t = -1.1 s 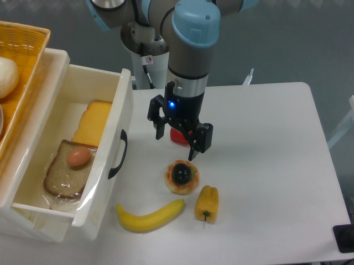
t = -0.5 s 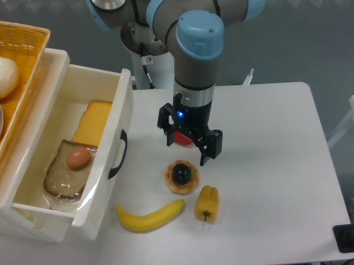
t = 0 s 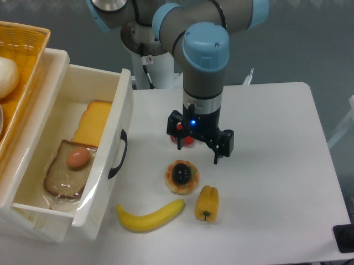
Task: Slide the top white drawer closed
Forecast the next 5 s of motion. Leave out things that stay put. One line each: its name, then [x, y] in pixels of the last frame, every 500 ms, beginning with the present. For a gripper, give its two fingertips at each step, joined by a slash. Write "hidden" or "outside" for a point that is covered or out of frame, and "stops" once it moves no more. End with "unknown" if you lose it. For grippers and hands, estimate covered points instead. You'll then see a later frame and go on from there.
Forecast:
white drawer with black handle: [73, 150] [73, 150] [73, 150] [73, 150] [73, 150] [73, 150] [73, 150] [71, 150] [66, 148] [60, 147] [51, 145]
brown egg: [79, 157] [79, 157] [79, 157] [79, 157] [79, 157] [79, 157] [79, 157] [77, 157] [71, 156] [63, 154] [51, 151]
wrapped bread slice: [69, 170] [69, 170] [69, 170] [69, 170] [69, 170] [69, 170] [69, 170] [67, 169] [61, 168] [53, 167] [41, 164]
orange cheese slice: [94, 124] [94, 124] [94, 124] [94, 124] [94, 124] [94, 124] [94, 124] [92, 123] [86, 122] [79, 120] [67, 118]
gripper: [215, 161]/[182, 148] [212, 159]/[178, 150] [195, 160]/[162, 155] [180, 167]/[148, 162] [175, 172]/[143, 166] [171, 174]/[140, 167] [166, 174]/[135, 167] [163, 173]/[132, 166] [160, 172]/[128, 164] [149, 171]/[117, 162] [137, 171]/[106, 160]

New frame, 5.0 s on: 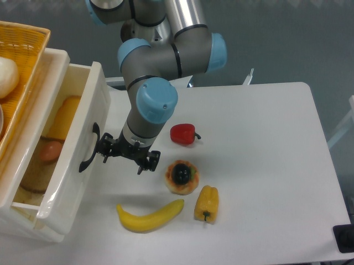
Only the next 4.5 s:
white drawer with black handle: [51, 145] [43, 142] [40, 142] [37, 141] [35, 140] stops
brown egg: [51, 151] [39, 147] hidden hidden hidden hidden hidden hidden hidden hidden
wrapped bread slice: [41, 164] [30, 161] hidden hidden hidden hidden hidden hidden hidden hidden
orange cheese slice: [67, 118] [56, 116] hidden hidden hidden hidden hidden hidden hidden hidden
gripper: [137, 171]/[106, 160] [127, 171]/[96, 159] [119, 172]/[87, 159] [115, 172]/[84, 159] [111, 172]/[80, 158] [111, 172]/[80, 157] [114, 176]/[82, 161] [164, 176]/[133, 156] [206, 157]/[179, 136] [239, 137]/[215, 115]

